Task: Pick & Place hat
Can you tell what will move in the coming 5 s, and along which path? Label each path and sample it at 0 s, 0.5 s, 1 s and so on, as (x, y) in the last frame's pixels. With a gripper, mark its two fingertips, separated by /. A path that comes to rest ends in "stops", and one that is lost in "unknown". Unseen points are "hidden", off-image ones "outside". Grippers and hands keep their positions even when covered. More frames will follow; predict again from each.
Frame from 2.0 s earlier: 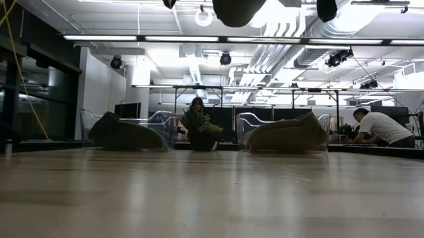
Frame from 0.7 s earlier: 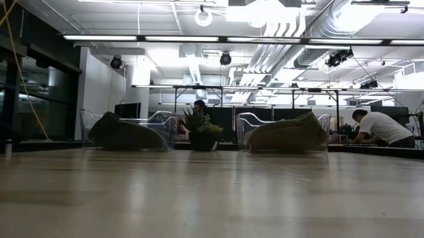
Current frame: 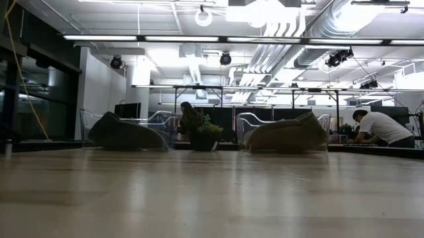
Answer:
grey fabric hat: hidden hidden hidden hidden hidden hidden (246, 5) (221, 12) (189, 20) (174, 35) (162, 60)
robot's left gripper: outside outside outside outside outside outside outside outside (183, 12)/(183, 12) (169, 21)/(169, 21) (160, 46)/(160, 46)
robot's right gripper: outside outside outside outside outside outside outside outside outside outside (270, 9)/(277, 9)

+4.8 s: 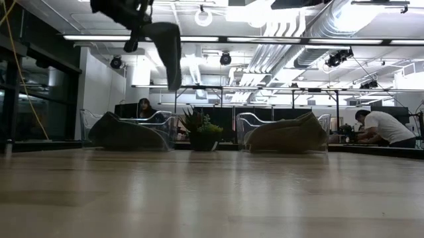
grey fabric hat: (166, 50) (156, 75) (153, 97) (144, 108) (137, 113) (132, 116) (130, 118) (127, 119) stops
robot's left gripper: (164, 37)/(164, 37) (154, 62)/(154, 62) (150, 81)/(150, 81) (144, 99)/(144, 99) (138, 107)/(138, 107) (131, 108)/(132, 107) (122, 115)/(133, 107) (112, 106)/(130, 98) (121, 93)/(133, 86) (130, 88)/(131, 88) (123, 102)/(123, 102)
robot's right gripper: (272, 6)/(278, 6) (269, 10)/(276, 11) (271, 12)/(278, 13) (271, 13)/(278, 14) (272, 17)/(279, 18) (272, 20)/(279, 21) (271, 22)/(278, 23) (272, 26)/(278, 27) (273, 29)/(278, 30) (273, 29)/(279, 31) (273, 32)/(279, 34)

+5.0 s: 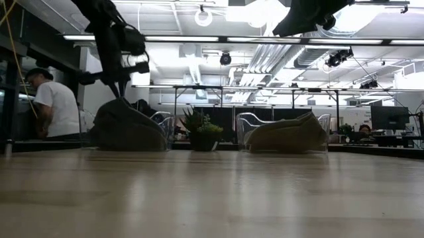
robot's left gripper: (123, 102)/(123, 102) (125, 124)/(125, 124) (127, 131)/(127, 131) (142, 100)/(142, 100) (161, 55)/(161, 55) (174, 35)/(174, 35) (149, 22)/(149, 22) (125, 25)/(125, 25) (120, 26)/(120, 26) (112, 7)/(112, 7) (115, 17)/(115, 17)
robot's right gripper: (273, 32)/(279, 34) (274, 34)/(280, 36) (275, 36)/(281, 38) (274, 34)/(279, 38) (301, 22)/(304, 30) (326, 33)/(326, 45) (336, 17)/(334, 30) (337, 14)/(335, 28) (333, 7)/(329, 22) (330, 22)/(328, 36) (326, 44)/(324, 53)

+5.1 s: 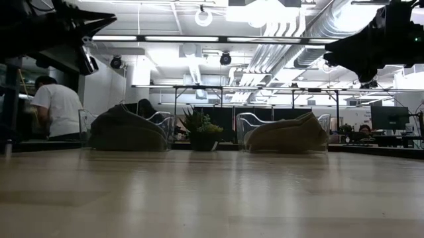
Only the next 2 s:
robot's left gripper: (116, 20)/(116, 20) (114, 23)/(114, 23) (112, 26)/(112, 26) (113, 58)/(113, 58) (105, 88)/(105, 88)
robot's right gripper: (326, 47)/(324, 55) (326, 60)/(324, 63) (329, 66)/(325, 69) stops

